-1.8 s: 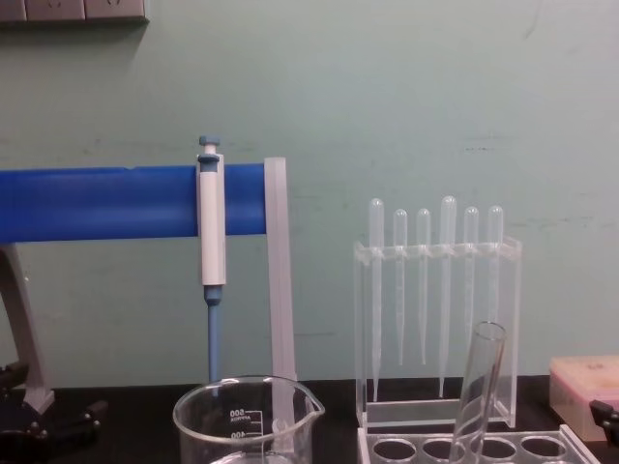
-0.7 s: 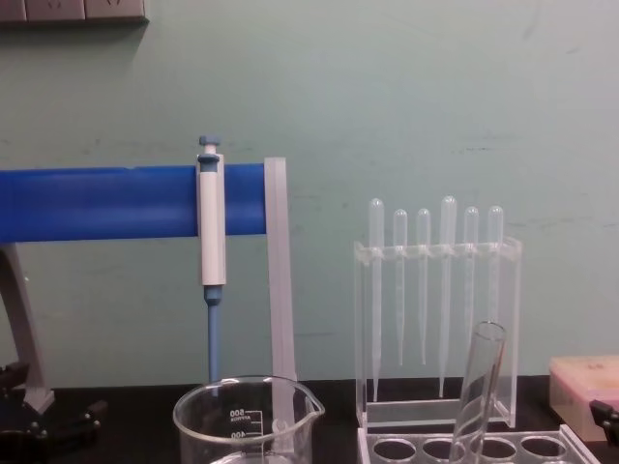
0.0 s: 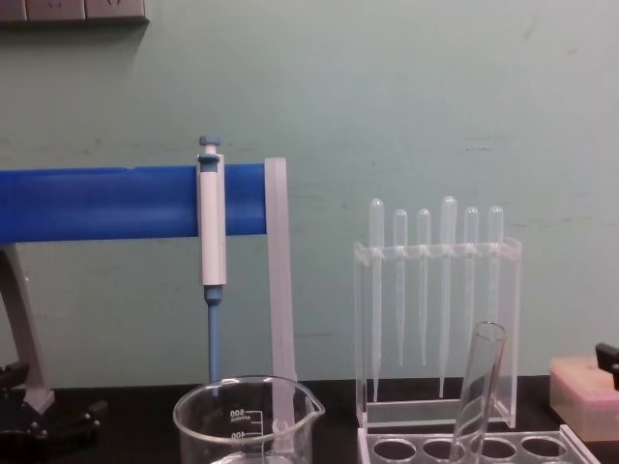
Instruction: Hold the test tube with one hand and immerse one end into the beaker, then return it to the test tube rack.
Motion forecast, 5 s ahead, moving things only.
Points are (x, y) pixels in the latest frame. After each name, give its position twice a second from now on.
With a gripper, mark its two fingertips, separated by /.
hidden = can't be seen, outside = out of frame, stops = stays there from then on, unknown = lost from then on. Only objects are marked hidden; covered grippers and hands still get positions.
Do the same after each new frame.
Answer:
glass test tube: (468, 440) (468, 440) (468, 440) (468, 440) (468, 440) (468, 440) (469, 439) (469, 430) (465, 394) (454, 325) (433, 277)
robot's right gripper: (606, 355)/outside outside (569, 445)/(598, 375) (468, 432)/(499, 364) (429, 431)/(462, 364) (432, 423)/(460, 367) (443, 405)/(455, 380) (448, 400)/(456, 384) (451, 354)/(459, 339) (432, 277)/(441, 265) (414, 230)/(423, 220)

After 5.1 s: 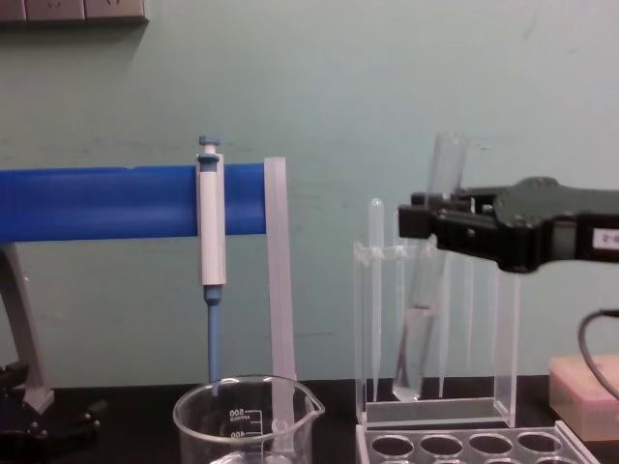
glass test tube: (428, 268) (373, 224) (328, 250) (282, 277) (263, 322) (259, 365) (257, 386) (258, 397) stops
robot's right gripper: (405, 219)/(414, 209) (352, 176)/(361, 168) (277, 163)/(288, 155) (241, 213)/(252, 204) (240, 280)/(250, 269) (234, 325)/(243, 312) (229, 359)/(238, 345) (228, 369)/(238, 355) (232, 365)/(242, 351) stops

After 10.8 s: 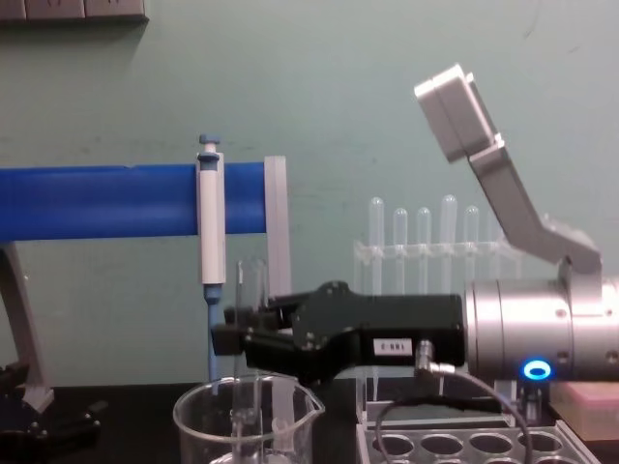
glass test tube: (249, 377) (245, 319) (248, 274) (255, 230) (280, 195) (341, 198) (424, 234) (455, 270) (472, 306) (486, 340) (484, 367)
robot's right gripper: (221, 338)/(231, 324) (218, 276)/(227, 263) (225, 232)/(234, 221) (226, 182)/(235, 172) (245, 144)/(255, 135) (312, 133)/(321, 123) (393, 178)/(401, 166) (465, 240)/(472, 227) (474, 272)/(482, 260) (464, 291)/(472, 279) (460, 322)/(467, 309)

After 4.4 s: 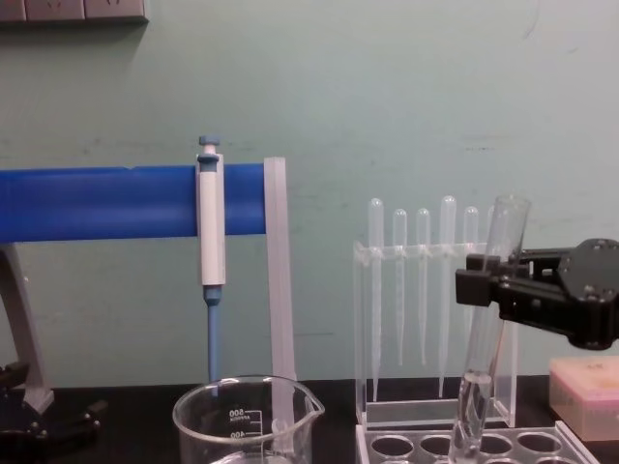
glass test tube: (486, 334) (485, 362) (478, 388) (471, 407) (467, 419) (466, 425) (463, 439) stops
robot's right gripper: (465, 287)/(472, 275) (462, 313)/(470, 300) (453, 343)/(460, 330) (449, 367)/(457, 353) (442, 382)/(450, 368) (441, 384)/(450, 367) (430, 398)/(455, 353) (415, 386)/(448, 323) (422, 278)/(464, 217) (558, 287)/outside (605, 362)/outside

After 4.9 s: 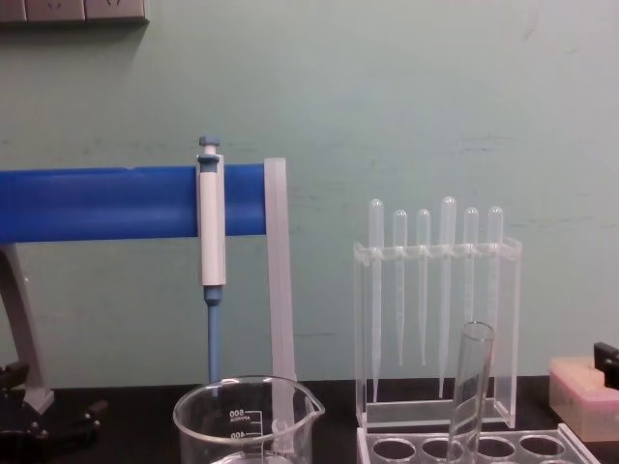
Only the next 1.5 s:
robot's right gripper: (604, 356)/outside (595, 370)/outside stops

